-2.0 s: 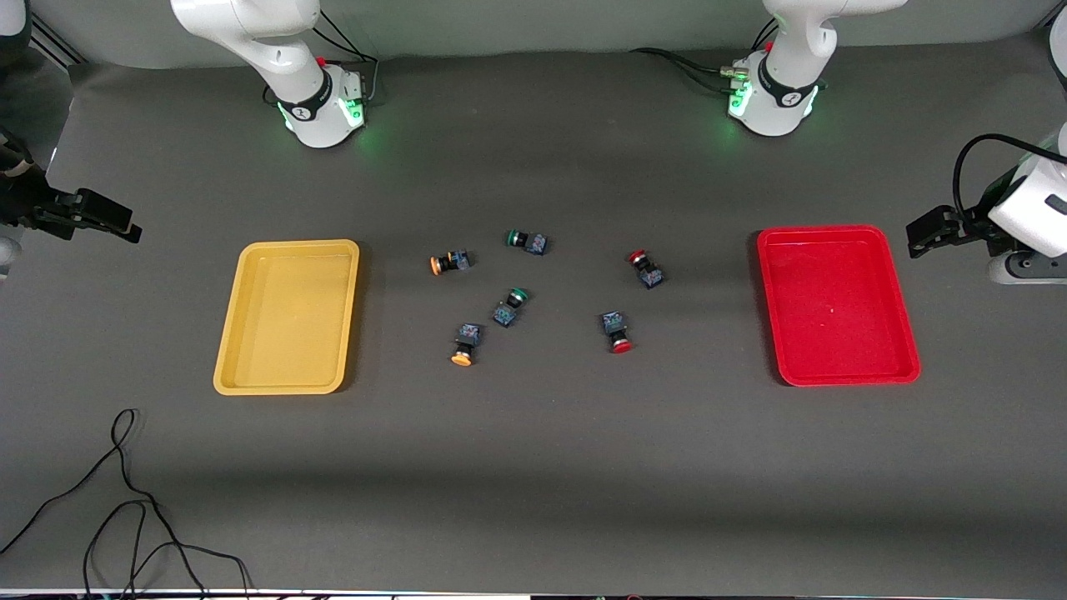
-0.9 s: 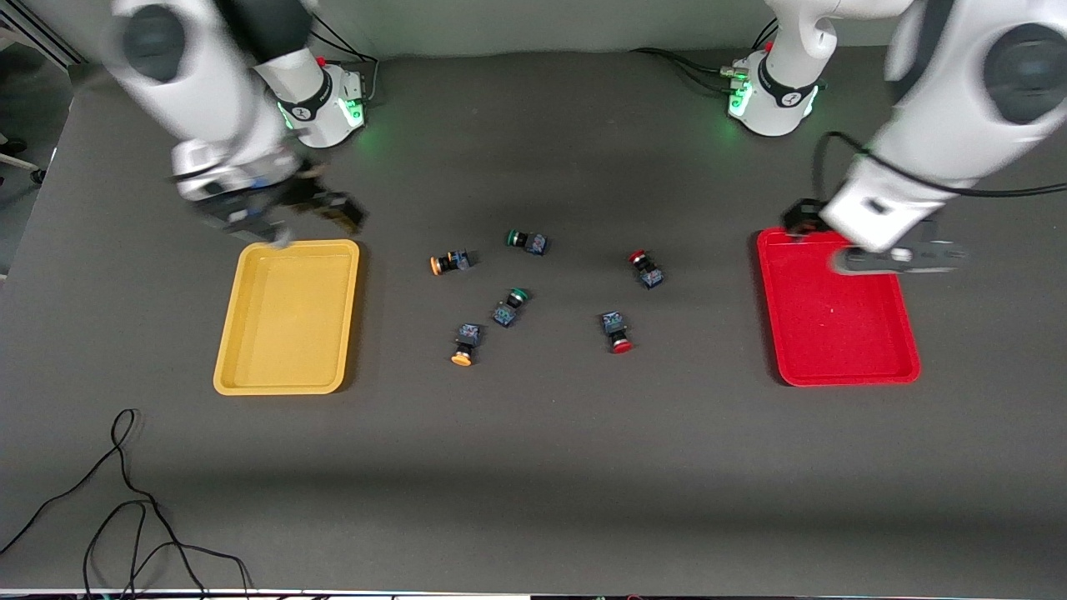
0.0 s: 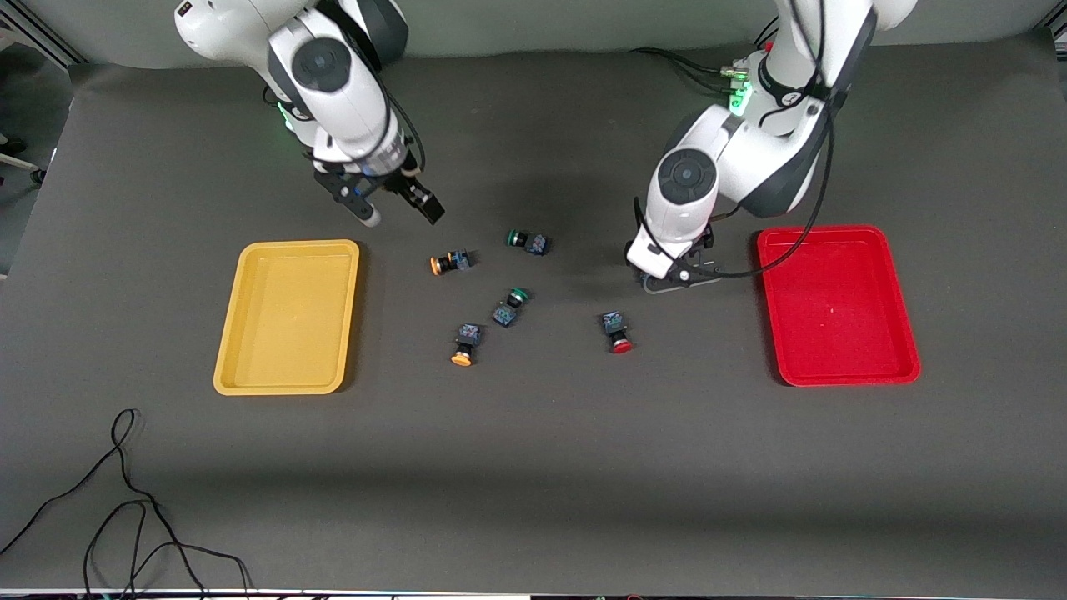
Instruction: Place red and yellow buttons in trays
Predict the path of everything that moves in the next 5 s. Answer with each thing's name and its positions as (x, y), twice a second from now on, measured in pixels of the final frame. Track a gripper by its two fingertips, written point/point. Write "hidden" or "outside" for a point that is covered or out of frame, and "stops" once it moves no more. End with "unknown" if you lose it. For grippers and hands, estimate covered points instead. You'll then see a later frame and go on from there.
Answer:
yellow push button: (450, 262) (450, 262) (449, 263) (449, 264) (440, 250) (372, 242) (226, 287) (238, 310) (254, 321) (257, 323) hidden
robot's left gripper: (642, 264)/(687, 253) (631, 280)/(670, 267) (639, 281)/(657, 275) (724, 277)/(746, 272) (824, 275)/(846, 273) (794, 282)/(813, 281) (785, 285)/(816, 284) (766, 311)/(819, 311) (639, 344)/(689, 336) (602, 361)/(645, 348) (600, 353)/(635, 342)
robot's right gripper: (401, 194)/(434, 222) (426, 238)/(452, 267) (432, 252)/(457, 280) (442, 260)/(457, 276) (444, 252)/(454, 261) (371, 239)/(387, 244) (213, 292)/(229, 293) (240, 318)/(254, 318) (237, 331)/(263, 330) (214, 330)/(260, 327) (287, 312)/(338, 315)

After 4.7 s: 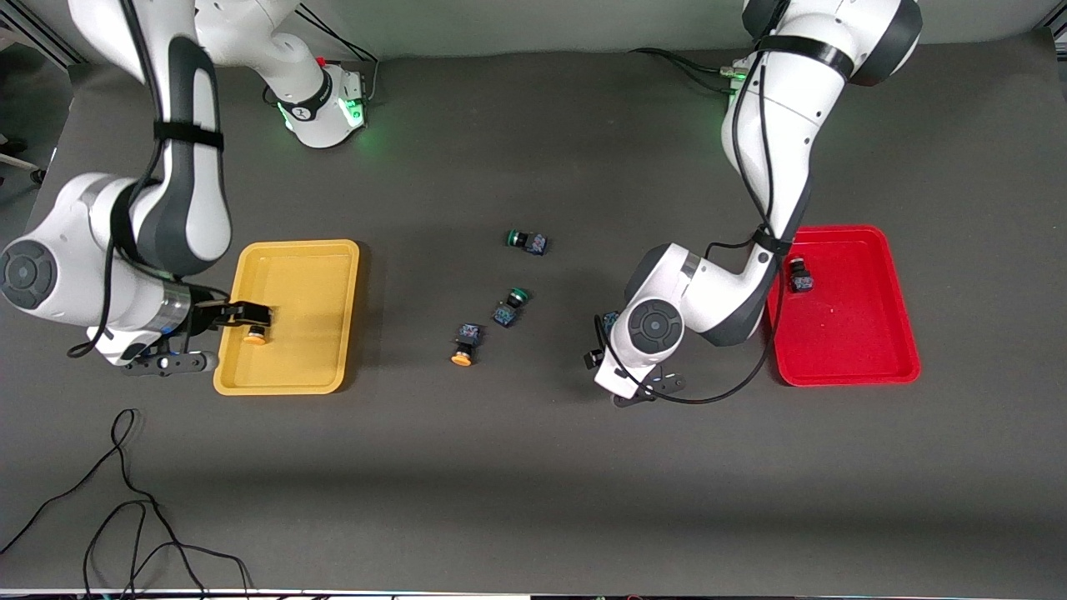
yellow push button: (467, 343) (467, 343) (467, 343) (468, 344) (473, 346) (454, 331) (380, 318) (298, 322) (318, 325) stops
red push button: (615, 332) hidden (641, 338) (762, 323) (843, 306) (865, 302) stops
robot's left gripper: (600, 360)/(643, 347) (605, 352)/(629, 344) (637, 359)/(656, 353) (761, 337)/(782, 335) (846, 317)/(866, 319) (850, 312)/(887, 318) (888, 290)/(946, 296) (924, 218)/(995, 217) (920, 209)/(992, 206) (910, 205)/(983, 202) (907, 205)/(979, 203)
robot's right gripper: (219, 324)/(268, 321) (337, 308)/(387, 310) (424, 330)/(468, 339) (444, 340)/(482, 350) (461, 347)/(477, 351) (453, 333)/(471, 337) (361, 320)/(382, 319) (286, 327)/(306, 324) (301, 329)/(326, 324) (275, 335)/(318, 327) (234, 319)/(284, 309)

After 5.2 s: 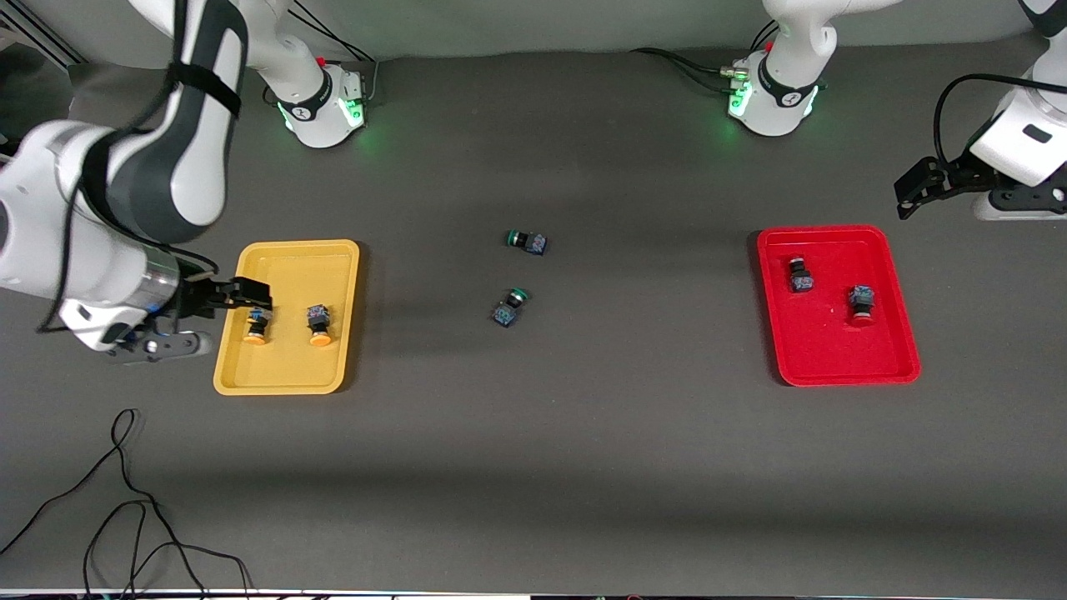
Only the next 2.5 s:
robot's right gripper: (212, 310)/(266, 303) (168, 274)/(223, 275) (109, 250)/(166, 252) (81, 242)/(139, 246) (85, 242)/(143, 246) (75, 242)/(137, 244)

